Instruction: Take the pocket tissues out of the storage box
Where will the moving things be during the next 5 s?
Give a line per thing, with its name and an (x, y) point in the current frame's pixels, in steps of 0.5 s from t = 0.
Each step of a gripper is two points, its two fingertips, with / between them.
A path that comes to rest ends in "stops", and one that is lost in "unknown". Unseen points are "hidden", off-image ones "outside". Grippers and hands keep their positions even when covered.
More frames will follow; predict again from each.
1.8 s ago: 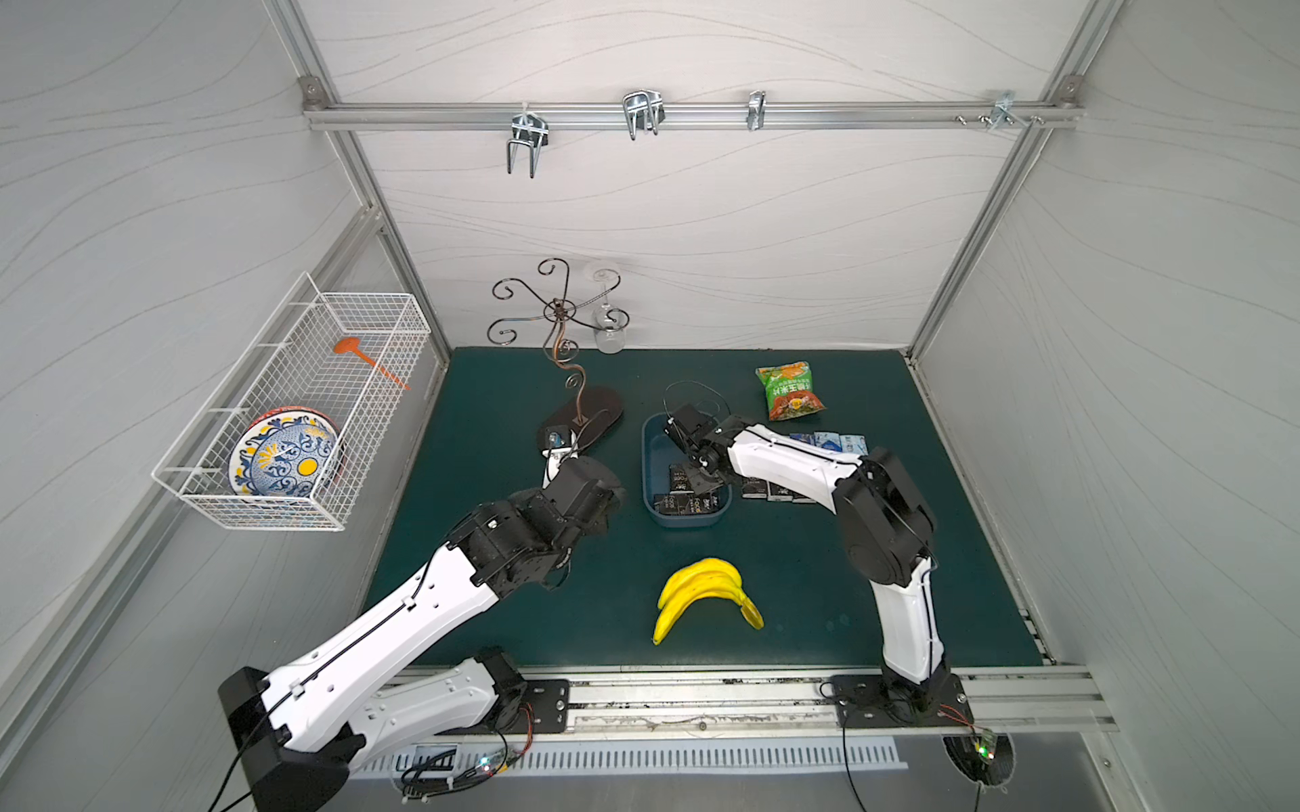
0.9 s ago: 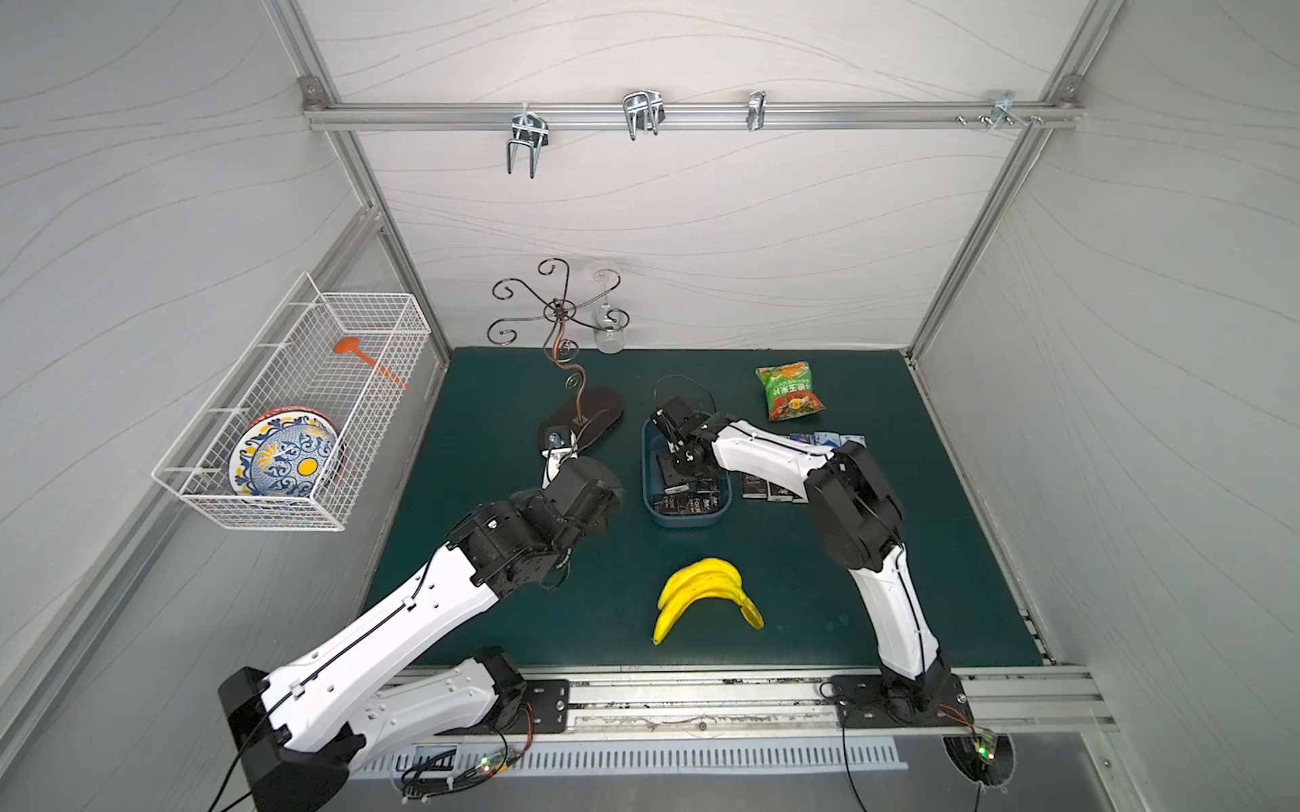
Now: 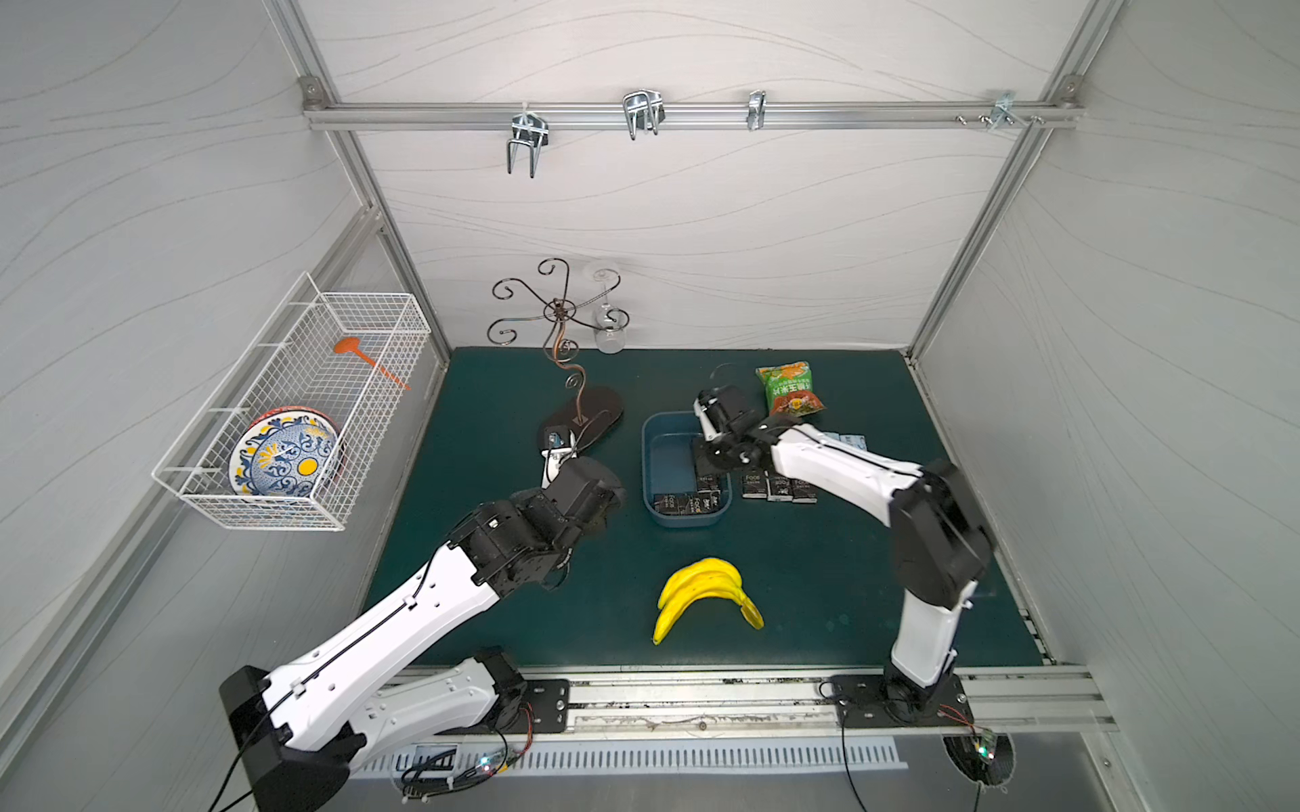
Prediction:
black pocket tissue pack: (703, 459) (780, 492) (837, 516) (835, 516) (833, 516) (825, 520) (817, 522) (816, 522) (833, 519) (838, 507) (832, 495)
right gripper: (697, 449)/(713, 457) (774, 481)/(788, 491) (831, 505)/(843, 514) (831, 502)/(843, 510) (829, 501)/(841, 510) (818, 506)/(834, 514) (816, 503)/(828, 517) (813, 506)/(827, 518) (823, 509)/(843, 513) (826, 497)/(849, 501) (820, 487)/(843, 491)

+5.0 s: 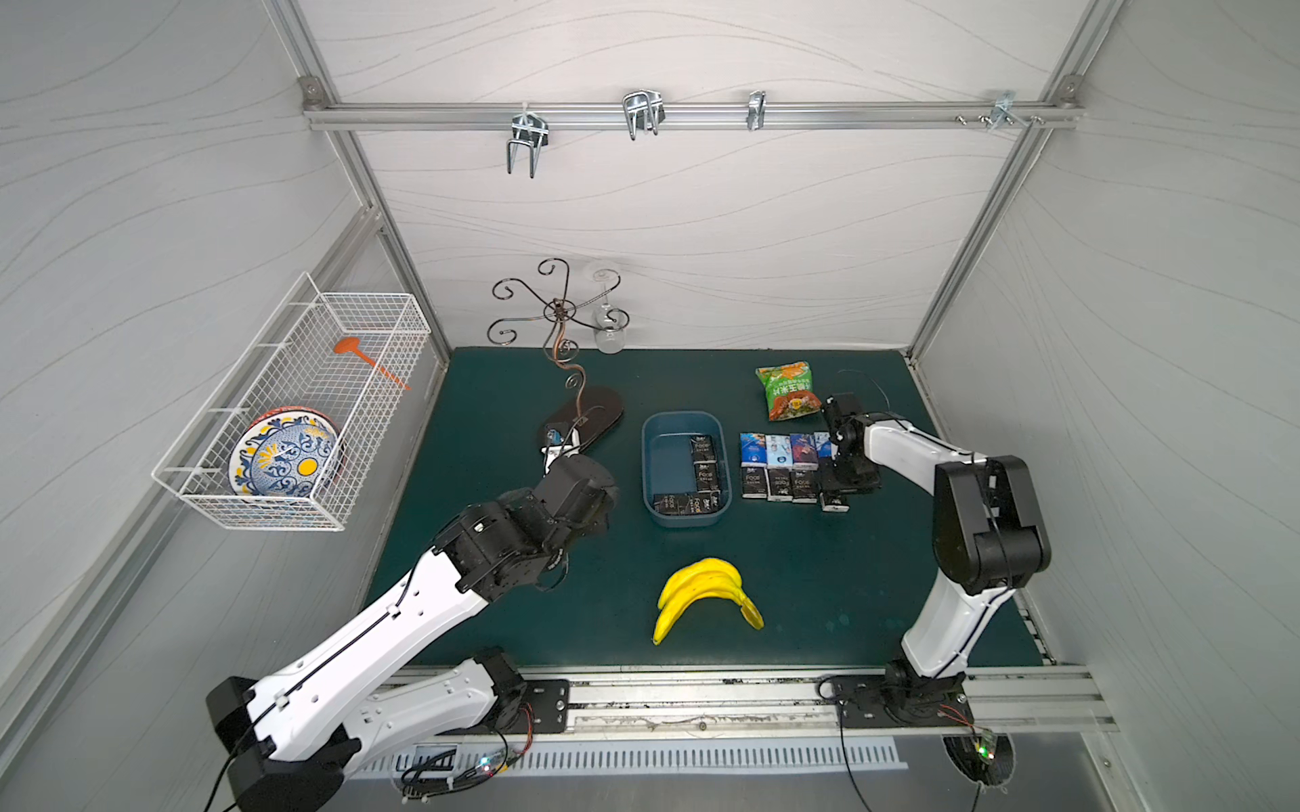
left gripper: (552, 463)/(571, 463) (554, 463)/(572, 463) (555, 463)/(573, 463) (555, 463)/(573, 463) (555, 463)/(573, 463) (555, 463)/(573, 463) (564, 464)/(583, 464) (637, 465)/(654, 468) (694, 462)/(710, 469) (671, 460)/(687, 466) (650, 462)/(667, 468)
right gripper: (821, 487)/(843, 491) (819, 480)/(840, 484) (820, 469)/(838, 475) (822, 462)/(838, 470) (821, 468)/(836, 477) (822, 472)/(834, 484) (825, 470)/(834, 484) (825, 471)/(834, 485) (807, 473)/(818, 487) (767, 471)/(779, 485) (737, 467)/(748, 481)

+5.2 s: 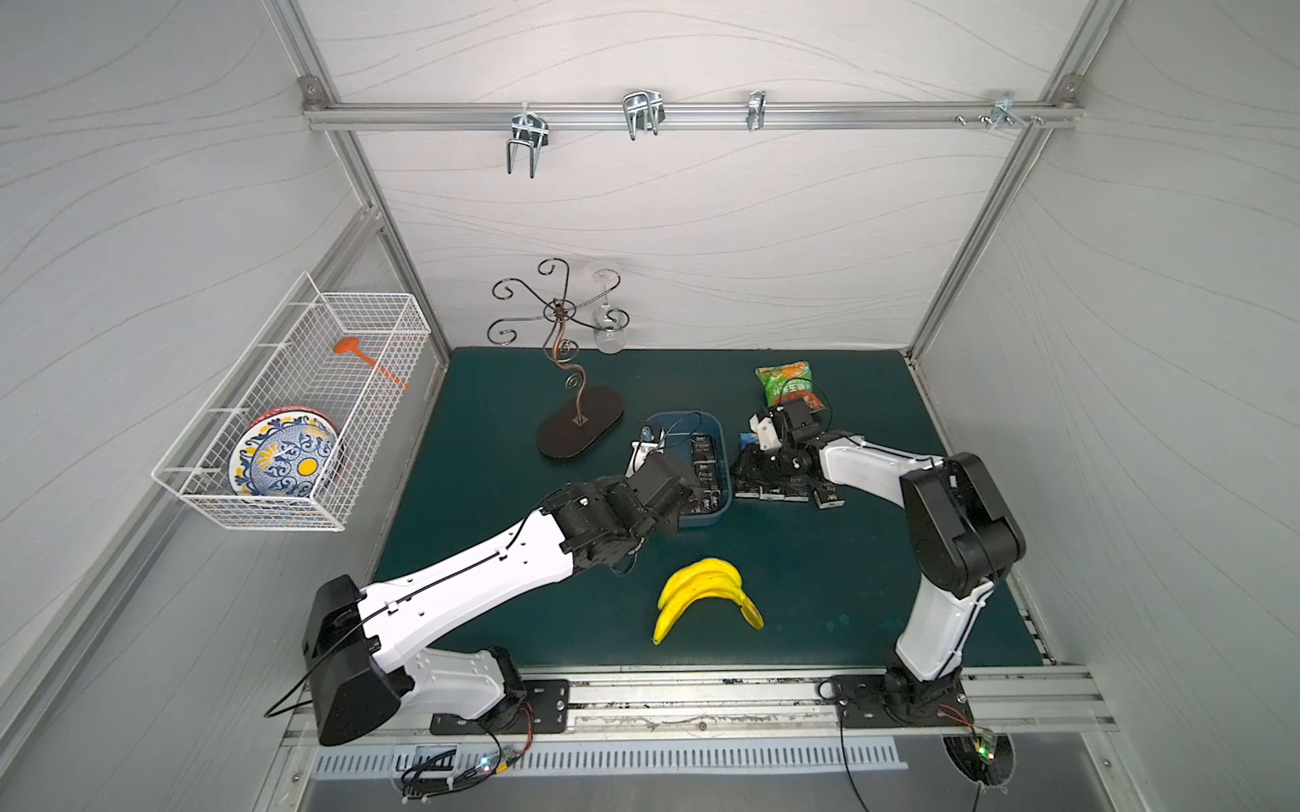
black pocket tissue pack: (701, 449) (701, 449) (701, 449) (701, 449) (701, 449) (701, 449) (698, 450) (736, 449) (795, 446) (836, 474) (867, 517)
left gripper: (644, 463)/(660, 469) (639, 463)/(656, 469) (638, 463)/(654, 469) (638, 463)/(654, 469) (636, 463)/(652, 469) (599, 463)/(617, 467) (592, 466)/(610, 468) (591, 466)/(609, 468) (594, 464)/(612, 466) (601, 460)/(620, 463) (610, 456)/(629, 460)
right gripper: (731, 467)/(741, 481) (736, 468)/(746, 483) (739, 469)/(750, 483) (743, 463)/(756, 475) (723, 443)/(735, 455) (685, 451)/(705, 459) (686, 452)/(705, 457) (727, 449)/(744, 453) (786, 443)/(803, 448) (830, 466)/(846, 474) (866, 505)/(880, 516)

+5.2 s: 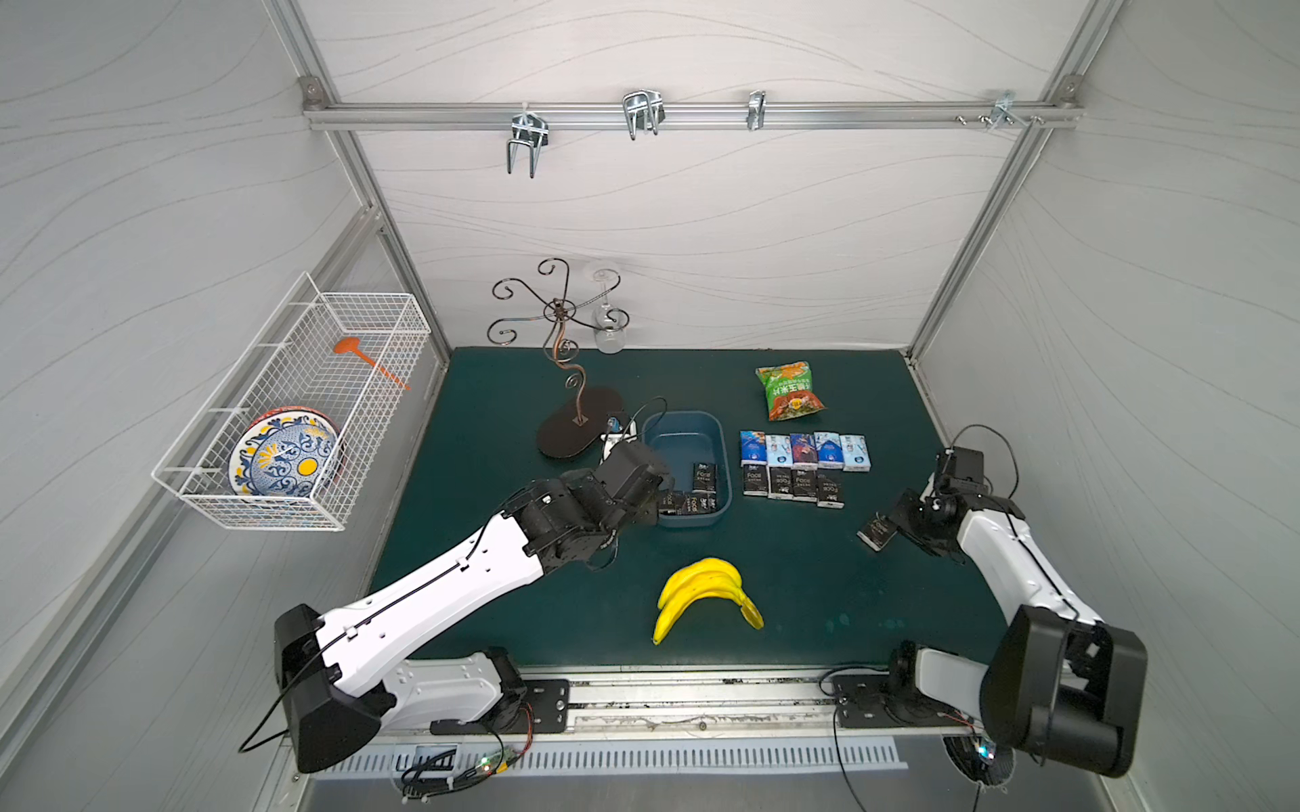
black pocket tissue pack: (877, 532) (875, 526) (870, 516) (860, 501) stops
right gripper: (877, 518)/(892, 530) (875, 514)/(888, 527) (869, 506)/(881, 520) (856, 491)/(868, 505) (860, 488)/(873, 503) (873, 488)/(884, 506) (878, 492)/(888, 510) (873, 492)/(884, 508) (871, 488)/(884, 504) (869, 475)/(881, 493) (858, 497)/(870, 516)

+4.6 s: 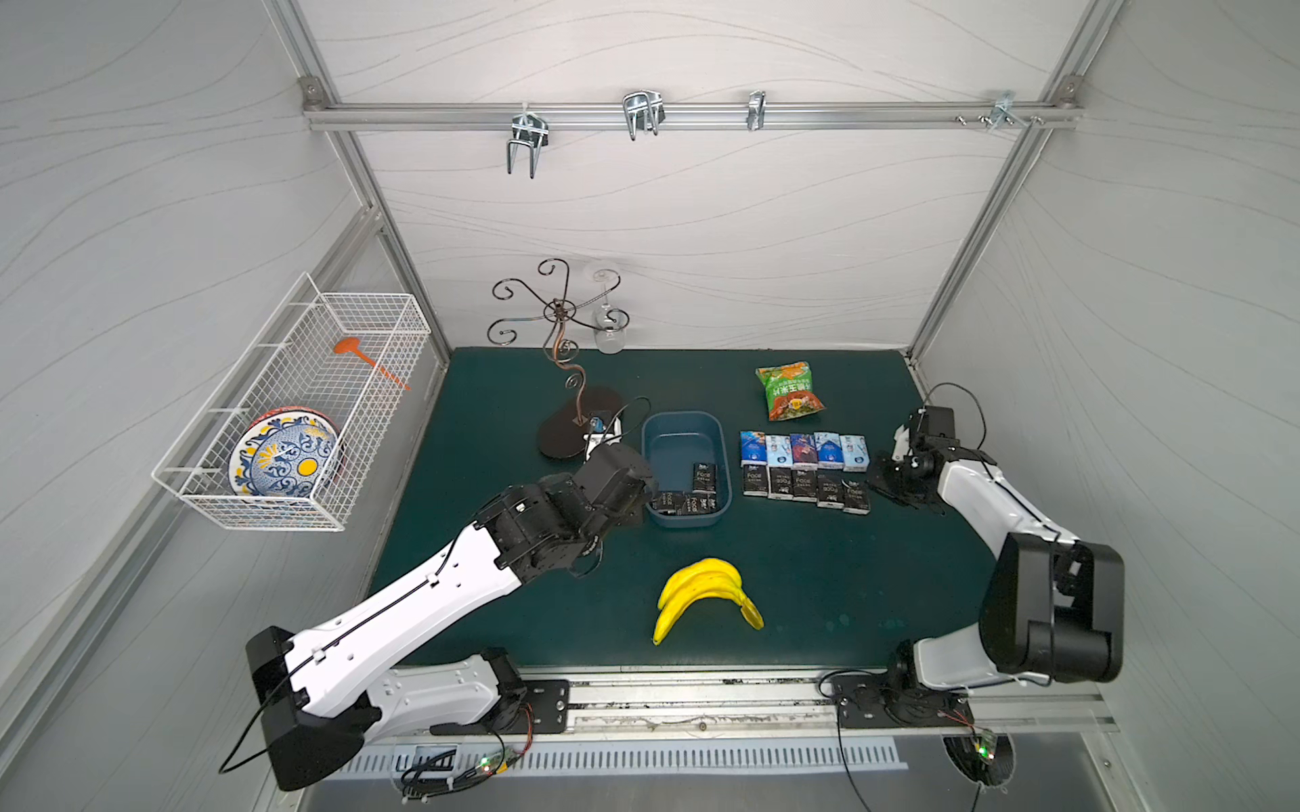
black pocket tissue pack: (705, 477) (705, 477) (705, 477) (705, 477) (705, 477) (705, 477) (704, 476) (702, 474) (698, 468) (718, 481) (767, 523)
right gripper: (867, 473)/(880, 491) (855, 503)/(867, 522) (848, 499)/(862, 514) (845, 495)/(858, 509) (829, 490)/(841, 505) (752, 463)/(765, 478) (705, 463)/(723, 472) (687, 467)/(707, 473) (687, 459)/(705, 463) (709, 470)/(728, 474) (759, 510)/(779, 515)

